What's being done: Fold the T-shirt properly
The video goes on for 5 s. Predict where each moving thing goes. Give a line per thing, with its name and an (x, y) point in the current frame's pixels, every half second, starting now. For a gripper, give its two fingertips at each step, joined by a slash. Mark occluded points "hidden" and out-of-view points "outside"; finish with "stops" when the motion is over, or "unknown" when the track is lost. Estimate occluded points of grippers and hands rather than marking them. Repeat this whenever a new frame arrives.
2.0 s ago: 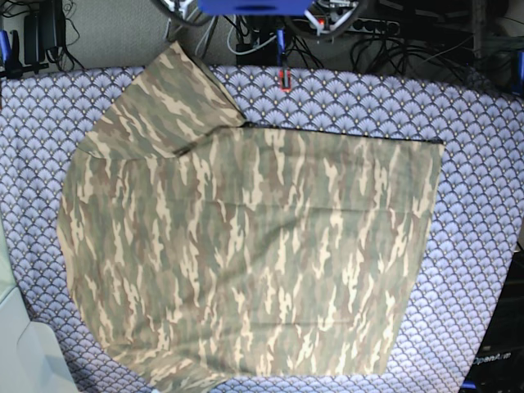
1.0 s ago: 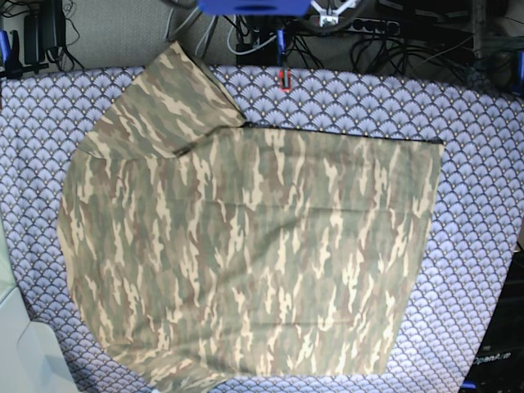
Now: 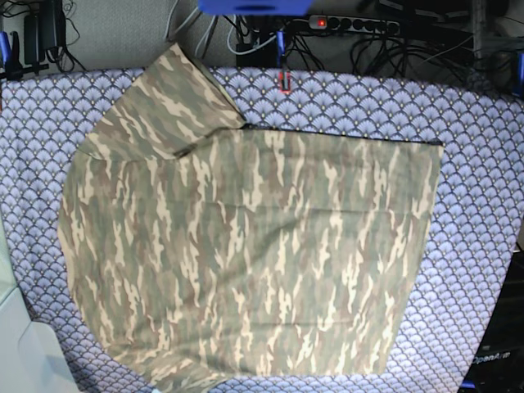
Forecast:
robot's left gripper: (357, 12)/outside (395, 75)/(365, 78) (387, 53)/(357, 56) (368, 4)/(339, 6) outside outside outside outside (384, 8)/(351, 12) (399, 32)/(367, 38) (401, 58)/(366, 64)
robot's right gripper: outside outside outside outside outside outside outside outside outside (101, 4)/(80, 0) (86, 30)/(64, 26)

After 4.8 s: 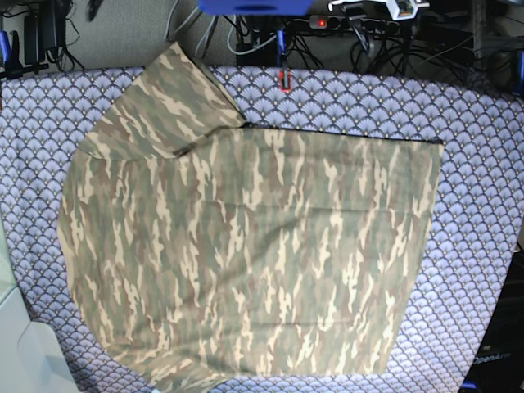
robot's left gripper: (401, 46)/(366, 51) (424, 84)/(390, 92) (438, 124)/(402, 131) (443, 146)/(405, 147) (449, 165)/(416, 153) (417, 141)/(398, 118) (461, 151)/(438, 131) (452, 161)/(433, 140) (438, 173)/(420, 151) (429, 158)/(425, 153) (429, 142)/(427, 140)
robot's right gripper: (93, 18)/(72, 14) (92, 53)/(69, 50) (90, 97)/(67, 92) (84, 117)/(60, 114) (84, 122)/(59, 121) (84, 122)/(60, 120) (85, 121)/(60, 120) stops

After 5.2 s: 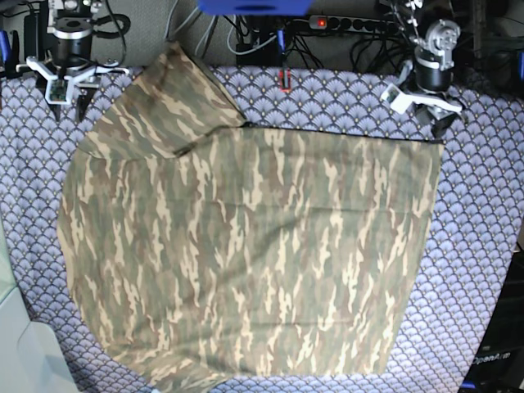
robot's left gripper: (431, 131)/(420, 118) (433, 138)/(420, 122) (431, 139)/(417, 122) (423, 151)/(408, 133) (428, 158)/(413, 141) (431, 162)/(415, 144) (434, 173)/(417, 156) (428, 169)/(413, 152) (425, 166)/(413, 153) (416, 151)/(415, 150) (414, 144)/(414, 144)
robot's right gripper: (82, 120)/(64, 119) (82, 117)/(64, 116) (84, 113)/(63, 112) (84, 109)/(63, 108) (84, 108)/(64, 107) (85, 106)/(64, 105) (85, 104)/(64, 103) (85, 104)/(64, 103) (85, 104)/(64, 103) (82, 103)/(67, 103) (83, 104)/(62, 105)

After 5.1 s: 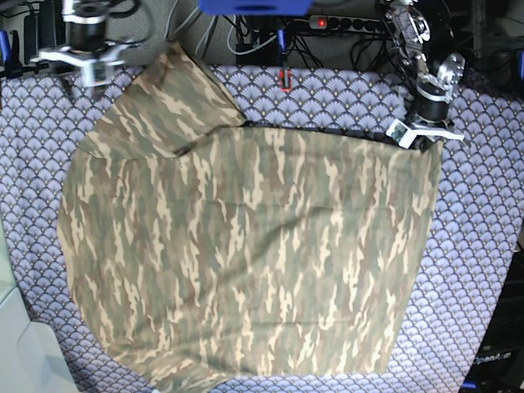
camouflage T-shirt: (237, 235) (237, 235) (237, 235) (237, 235) (237, 235) (237, 235) (237, 236) (236, 235) (234, 238) (232, 244) (232, 251)
robot's left gripper: (414, 144)/(413, 143) (410, 143)/(410, 142) (408, 143)/(408, 142) (407, 142)/(407, 142) (408, 140)/(407, 140) (407, 140)/(406, 140) (407, 140)/(406, 140) (407, 141)/(406, 140) (408, 138)/(407, 138) (429, 156)/(429, 156) (412, 184)/(411, 184)
robot's right gripper: (96, 100)/(74, 104) (118, 104)/(98, 114) (105, 107)/(90, 119) (118, 97)/(109, 113) (112, 86)/(106, 103) (140, 98)/(133, 115) (141, 111)/(134, 128) (130, 117)/(128, 121) (106, 115)/(105, 117) (93, 158)/(91, 159) (93, 205)/(91, 207)

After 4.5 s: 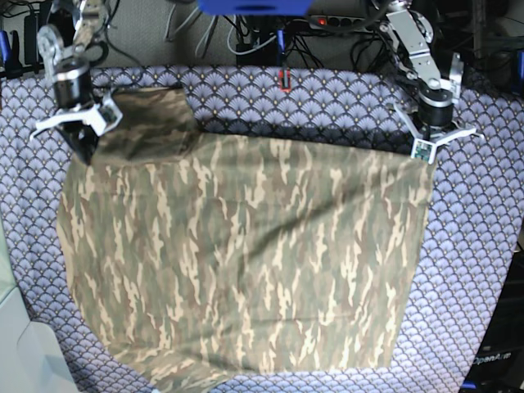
camouflage T-shirt: (232, 244) (232, 251) (231, 259) (226, 264) (225, 271) (226, 276) stops
robot's left gripper: (429, 156)/(429, 156) (412, 184)/(411, 184) (407, 217)/(405, 216) (404, 237)/(402, 237) (418, 252)/(416, 251) (418, 252)/(416, 252) (420, 249)/(398, 249) (421, 255)/(396, 254) (418, 227)/(394, 226) (414, 217)/(390, 216) (416, 213)/(392, 212)
robot's right gripper: (93, 158)/(91, 159) (93, 205)/(91, 207) (88, 229)/(86, 230) (94, 228)/(92, 229) (92, 213)/(90, 214) (91, 198)/(89, 199) (89, 179)/(76, 185) (98, 153)/(84, 161) (129, 127)/(117, 136) (137, 147)/(124, 157) (135, 153)/(124, 163)

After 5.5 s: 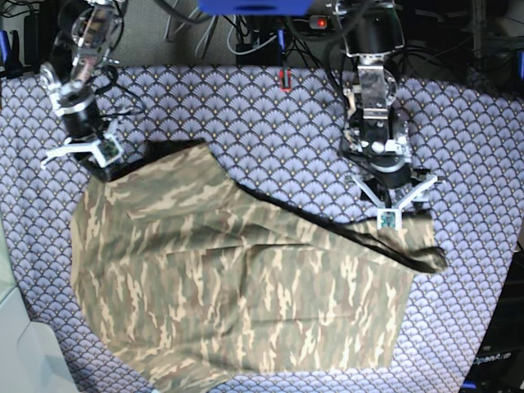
robot's right gripper: (111, 174)/(108, 176) (100, 178)/(97, 179) (123, 135)/(109, 148) (125, 154)/(114, 168) (126, 168)/(115, 182) (136, 167)/(129, 176) (116, 180)/(114, 183) (108, 160)/(99, 172) (124, 164)/(113, 178) (138, 153)/(125, 171) (140, 162)/(128, 181)

